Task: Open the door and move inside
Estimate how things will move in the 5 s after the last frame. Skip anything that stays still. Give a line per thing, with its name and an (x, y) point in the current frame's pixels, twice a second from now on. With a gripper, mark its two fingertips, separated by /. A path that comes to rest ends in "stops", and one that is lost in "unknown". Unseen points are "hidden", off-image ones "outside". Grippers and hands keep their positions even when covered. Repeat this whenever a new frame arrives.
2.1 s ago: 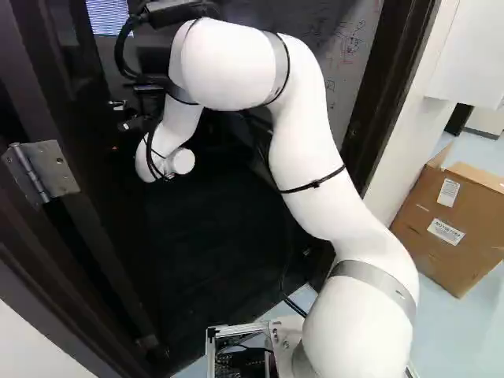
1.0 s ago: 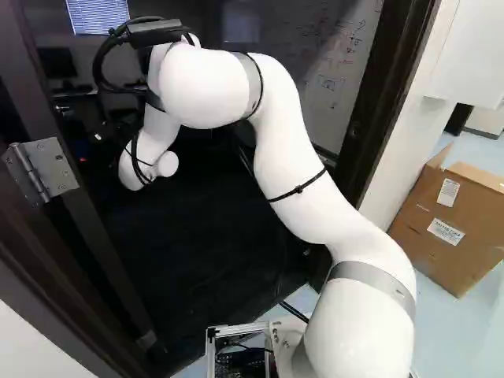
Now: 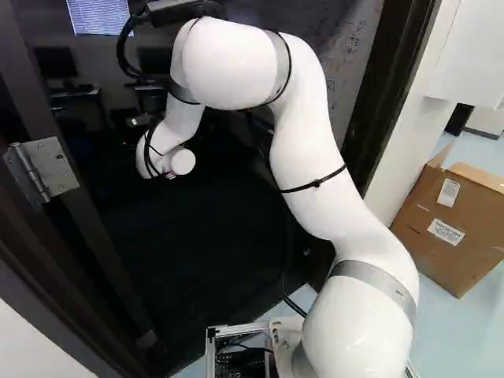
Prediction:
dark brown door: (66, 169) (66, 169) (66, 169) (66, 169) (66, 169) (66, 169) (66, 169) (66, 169) (67, 168) (73, 167) (84, 164)
robot's right gripper: (126, 143)/(158, 135) (141, 141)/(172, 135) (153, 141)/(184, 135) (165, 142)/(195, 136) (176, 143)/(207, 138) (187, 145)/(218, 140) (200, 145)/(231, 141) (212, 145)/(242, 141) stops

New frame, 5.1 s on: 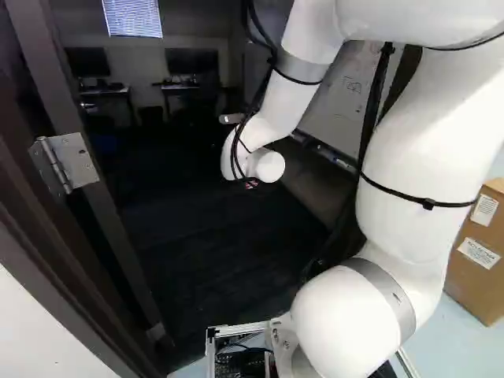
dark brown door: (86, 164) (95, 164) (97, 165) (80, 184) (67, 203) (65, 213) (62, 223) (59, 237) (52, 264) (44, 301) (35, 329)

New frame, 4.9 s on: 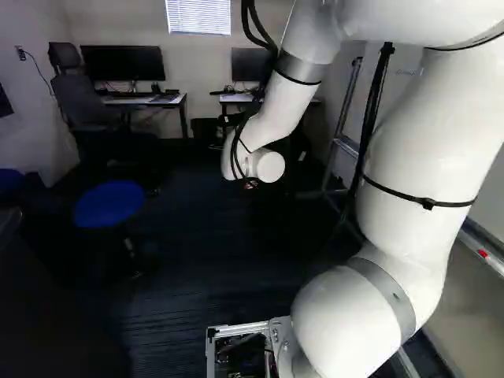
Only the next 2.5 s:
dark brown door: (36, 324) (31, 340) stops
robot's right gripper: (213, 145)/(243, 141) (213, 145)/(243, 141) (213, 145)/(243, 141) (214, 145)/(244, 142) (222, 148)/(253, 144) (238, 154)/(270, 152)

